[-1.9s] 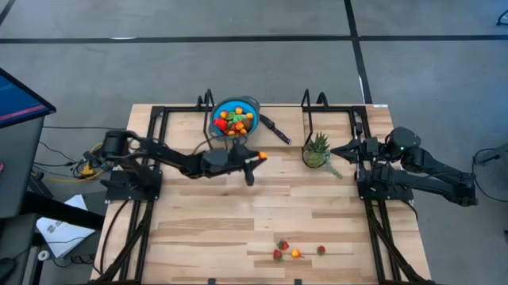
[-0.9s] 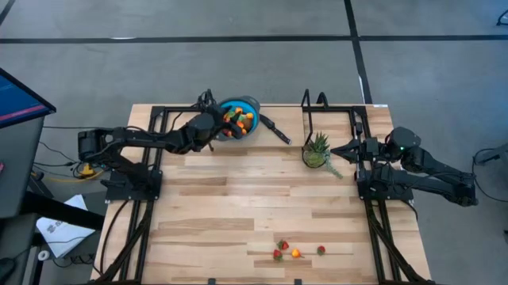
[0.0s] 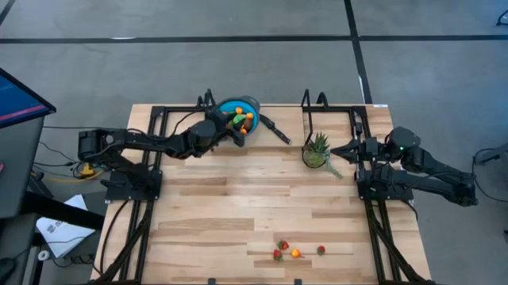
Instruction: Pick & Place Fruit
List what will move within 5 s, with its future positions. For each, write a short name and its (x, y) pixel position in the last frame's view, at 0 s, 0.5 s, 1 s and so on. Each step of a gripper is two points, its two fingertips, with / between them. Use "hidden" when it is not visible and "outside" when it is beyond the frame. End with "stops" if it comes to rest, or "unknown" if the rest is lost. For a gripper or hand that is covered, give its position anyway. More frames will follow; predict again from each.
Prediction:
robot's left gripper: (237, 114)/(245, 119) (242, 120)/(245, 122) (248, 130)/(249, 131) (256, 147)/(256, 147) (253, 171)/(253, 171) (252, 176)/(252, 177) (252, 175)/(252, 176) (253, 168)/(253, 168) stops
robot's right gripper: (329, 151)/(329, 151) (329, 151)/(329, 151) (329, 151)/(329, 151) (330, 149)/(330, 149) (326, 157)/(326, 157) (313, 180)/(313, 180) (312, 205)/(312, 205) (324, 231)/(324, 231) (328, 243)/(327, 237) (325, 255)/(323, 243) (323, 254)/(321, 244)

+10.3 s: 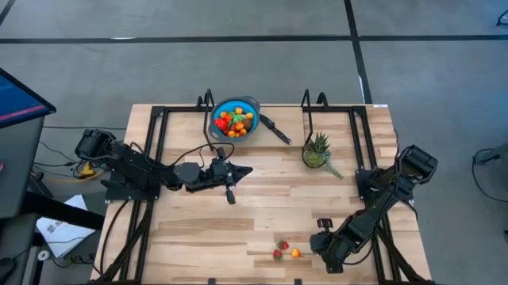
small red strawberry: hidden (307, 242) (282, 230) (264, 222) stops
robot's left gripper: (253, 169)/(253, 169) (253, 169)/(253, 170) (253, 169)/(253, 169) (249, 198)/(249, 198) (249, 196)/(249, 196) (251, 188)/(251, 188) (262, 200)/(262, 200) (261, 205)/(261, 206) (262, 201)/(261, 204) (260, 203)/(257, 213) (258, 210)/(255, 219)
robot's right gripper: (319, 253)/(318, 248) (311, 245)/(311, 241) (297, 220)/(297, 219) (293, 212)/(293, 212) (293, 207)/(293, 207) (304, 185)/(304, 185) (309, 183)/(309, 183) (319, 165)/(319, 165) (333, 161)/(333, 161) (343, 161)/(343, 161) (347, 158)/(347, 158)

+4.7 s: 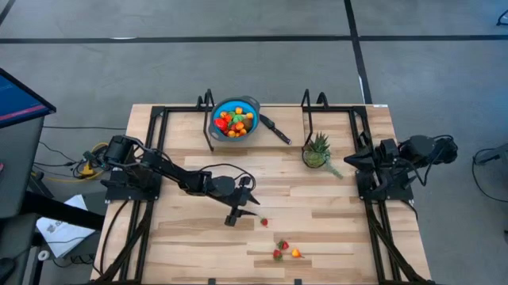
small red strawberry: (264, 222) (264, 222) (264, 222) (264, 224) (263, 226) (263, 226) (268, 224) (272, 219) (276, 207) (265, 165) (253, 124)
robot's left gripper: (259, 205)/(256, 215) (261, 211)/(258, 220) (260, 212)/(257, 220) (260, 215)/(258, 219) (257, 224)/(257, 224) (257, 224)/(257, 224) (262, 221)/(262, 221) (267, 218)/(267, 218) (270, 206)/(270, 206) (269, 168)/(269, 168) (251, 127)/(251, 127)

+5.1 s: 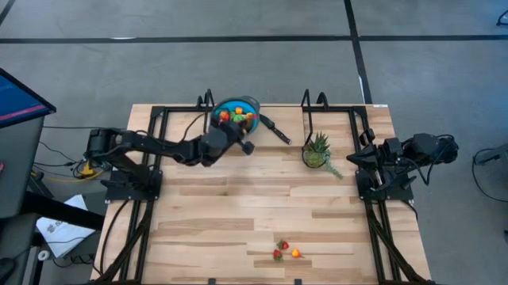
small red strawberry: (251, 116) (243, 100) (240, 103) (236, 112) stops
robot's left gripper: (248, 121)/(248, 121) (238, 107)/(238, 107) (236, 105)/(239, 107) (242, 111)/(245, 113) (251, 121)/(251, 122) (265, 148)/(265, 148) (271, 168)/(271, 168) (271, 181)/(271, 181) (272, 182)/(272, 182) (265, 206)/(265, 206) (253, 183)/(253, 183)
robot's right gripper: (347, 158)/(347, 158) (347, 158)/(347, 158) (347, 158)/(347, 158) (347, 158)/(347, 158) (346, 159)/(346, 159) (346, 159)/(346, 159) (344, 161)/(344, 161) (344, 162)/(344, 162) (344, 163)/(344, 163) (344, 162)/(344, 162) (326, 172)/(326, 172)

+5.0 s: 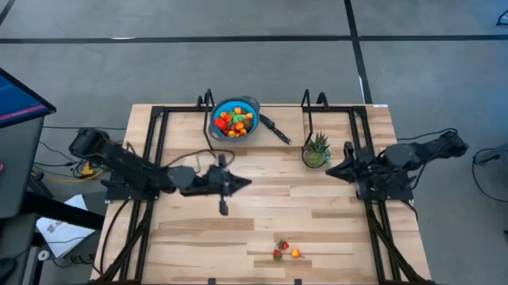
robot's left gripper: (253, 183)/(253, 183) (228, 170)/(228, 170) (221, 171)/(221, 171) stops
robot's right gripper: (326, 172)/(326, 172) (311, 179)/(311, 179) (304, 205)/(304, 204) (308, 236)/(308, 236) (304, 250)/(305, 243) (299, 260)/(301, 242) (293, 261)/(296, 243) (295, 260)/(297, 243) (294, 259)/(297, 242) (296, 261)/(298, 245) (295, 257)/(297, 246)

